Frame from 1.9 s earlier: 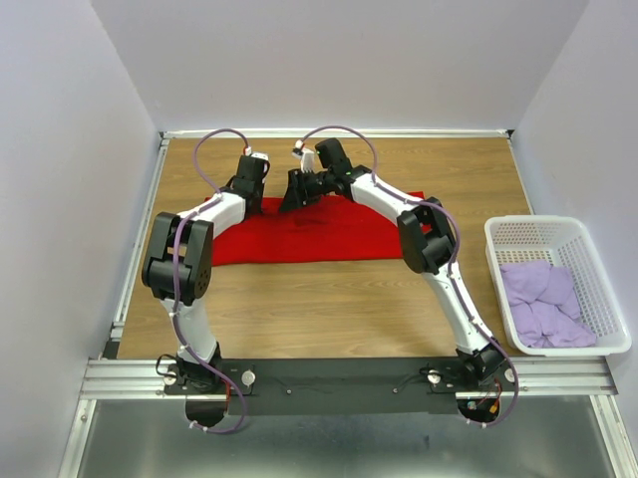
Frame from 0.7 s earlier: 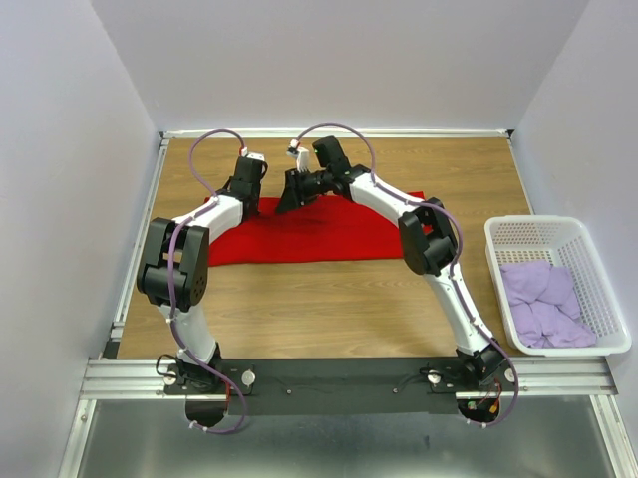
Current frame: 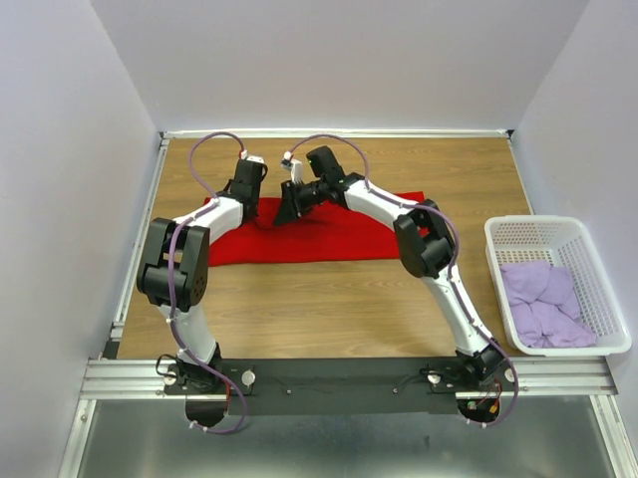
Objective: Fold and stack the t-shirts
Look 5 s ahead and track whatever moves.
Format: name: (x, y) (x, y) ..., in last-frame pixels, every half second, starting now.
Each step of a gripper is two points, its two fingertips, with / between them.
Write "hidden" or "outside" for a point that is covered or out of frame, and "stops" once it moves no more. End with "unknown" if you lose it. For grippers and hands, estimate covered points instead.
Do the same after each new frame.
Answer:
robot's left gripper: (240, 209)/(240, 209) (231, 213)/(236, 214) (209, 205)/(231, 200) (220, 224)/(237, 210) (226, 221)/(241, 208) (228, 224)/(239, 215) (231, 231)/(241, 220) (232, 219)/(240, 207) (235, 226)/(242, 214) (238, 226)/(244, 215) (235, 220)/(235, 220)
robot's right gripper: (274, 225)/(277, 224) (279, 238)/(282, 237) (280, 230)/(283, 228) (262, 211)/(266, 209) (271, 238)/(276, 237) (275, 239)/(279, 238) stops

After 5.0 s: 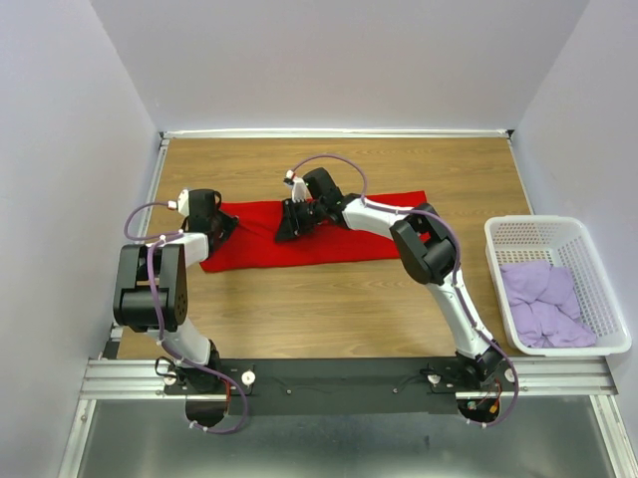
red t-shirt: (316, 232) (318, 232) (321, 232) (323, 231) (319, 251) (313, 261) (308, 258) (307, 256) (318, 246) (326, 243) (331, 241)
robot's left gripper: (234, 221)/(234, 220) (226, 227)/(231, 221) (236, 213)/(249, 205) (248, 224)/(260, 218) (250, 195)/(265, 193) (279, 165)/(295, 168) (250, 151)/(265, 149) (247, 205)/(257, 203) (272, 182)/(282, 181) (299, 168)/(315, 167) (220, 128)/(255, 120)
robot's right gripper: (276, 241)/(279, 240) (274, 240)/(283, 238) (324, 222)/(341, 218) (367, 243)/(385, 241) (337, 291)/(354, 283) (295, 306)/(313, 297) (315, 275)/(338, 264) (330, 280)/(354, 270) (338, 275)/(363, 267) (345, 268)/(370, 262) (360, 258)/(390, 258)

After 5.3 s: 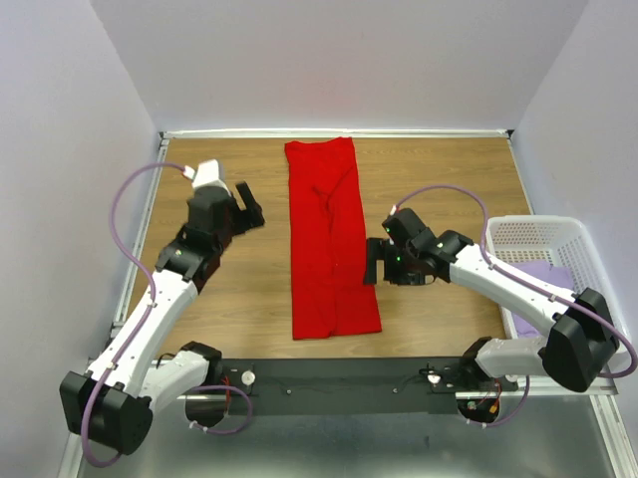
red t-shirt: (331, 241) (331, 241) (331, 241) (331, 241) (331, 241) (331, 242) (332, 248) (329, 234) (326, 217) (324, 212) (323, 211)
robot's left gripper: (229, 216)/(259, 208) (288, 310)/(313, 306) (283, 325)/(307, 321) (282, 332)/(305, 329) (289, 331)/(303, 330) (305, 336)/(311, 336) (303, 346)/(303, 346) (298, 297)/(298, 297) (286, 243)/(286, 243) (287, 224)/(287, 224) (288, 221)/(288, 221)
robot's right gripper: (366, 281)/(396, 282) (377, 323)/(395, 323) (368, 324)/(383, 325) (375, 328)/(375, 328) (376, 329)/(376, 329) (378, 329)/(378, 329) (385, 337)/(385, 337) (376, 298)/(376, 298) (367, 242)/(367, 242) (365, 228)/(365, 228) (364, 229)/(364, 229)

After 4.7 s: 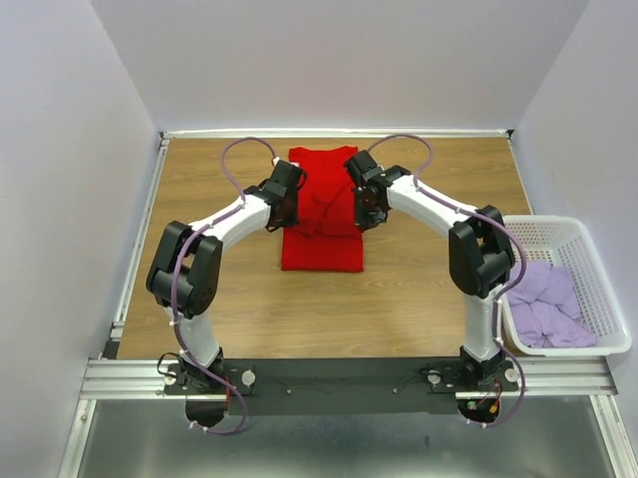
robot's left gripper: (287, 222)/(287, 222) (286, 219)/(288, 219) (265, 208)/(288, 207) (298, 249)/(301, 249) (298, 256)/(302, 256) (299, 257)/(302, 258) (294, 269)/(297, 269) (293, 271)/(296, 271) (278, 249)/(290, 247) (300, 216)/(300, 216) (289, 221)/(290, 220)
robot's right gripper: (364, 229)/(364, 229) (364, 228)/(364, 228) (352, 219)/(364, 218) (336, 227)/(337, 227) (335, 233)/(335, 233) (338, 182)/(340, 182) (312, 216)/(316, 215) (297, 218)/(300, 219) (314, 208)/(317, 209) (337, 216)/(339, 217) (349, 219)/(350, 220)

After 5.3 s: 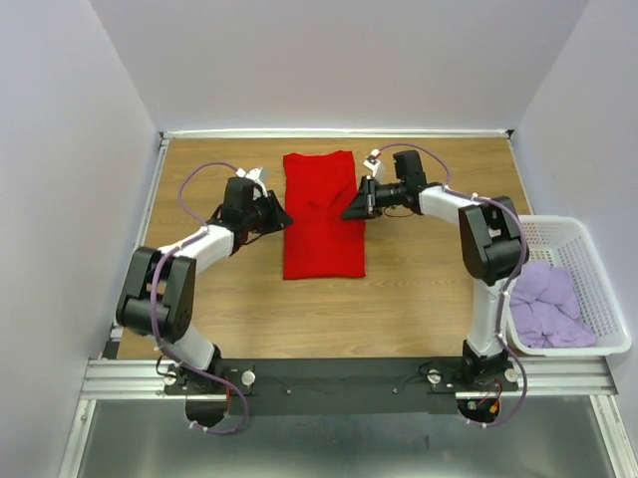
robot's left gripper: (288, 222)/(293, 221) (294, 271)/(295, 271) (281, 267)/(284, 266) (270, 266)/(275, 264) (268, 267)/(279, 265) (268, 269)/(289, 266) (267, 270)/(289, 268) (267, 271)/(289, 270) (272, 275)/(293, 274) (286, 278)/(303, 278) (289, 278)/(303, 277)
robot's right gripper: (340, 218)/(341, 219) (339, 280)/(340, 280) (342, 261)/(343, 261) (315, 276)/(316, 276) (319, 265)/(325, 265) (357, 262)/(375, 262) (363, 270)/(377, 270) (367, 272)/(371, 273) stops

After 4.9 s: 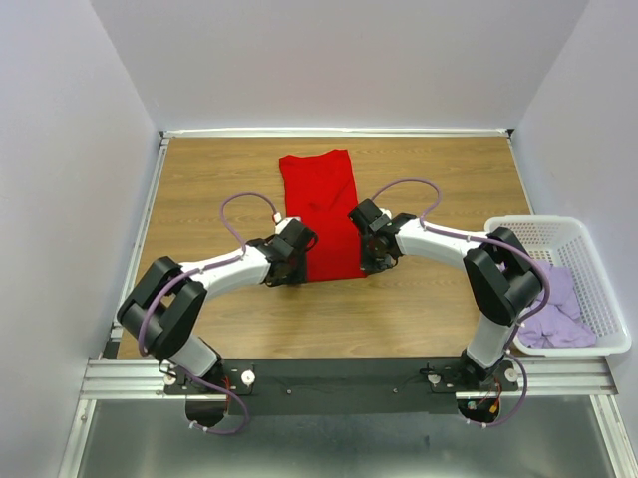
red t-shirt: (324, 218) (325, 217) (338, 257) (336, 252) (334, 248) (332, 243) (330, 237) (329, 235) (328, 233) (329, 228) (330, 221)
robot's left gripper: (288, 279)/(302, 279) (301, 276)/(301, 276) (309, 312)/(309, 312) (302, 296)/(302, 296) (295, 269)/(295, 269) (292, 236)/(292, 236) (291, 228)/(291, 228) (276, 223)/(294, 221) (286, 227)/(293, 227) (295, 204)/(295, 204) (282, 194)/(293, 193)
robot's right gripper: (368, 273)/(368, 273) (368, 274)/(368, 274) (395, 308)/(395, 308) (388, 268)/(388, 268) (377, 240)/(377, 240) (370, 218)/(370, 218) (361, 216)/(361, 216) (355, 215)/(365, 214) (346, 212)/(354, 211) (337, 205)/(344, 204) (334, 189)/(341, 189)

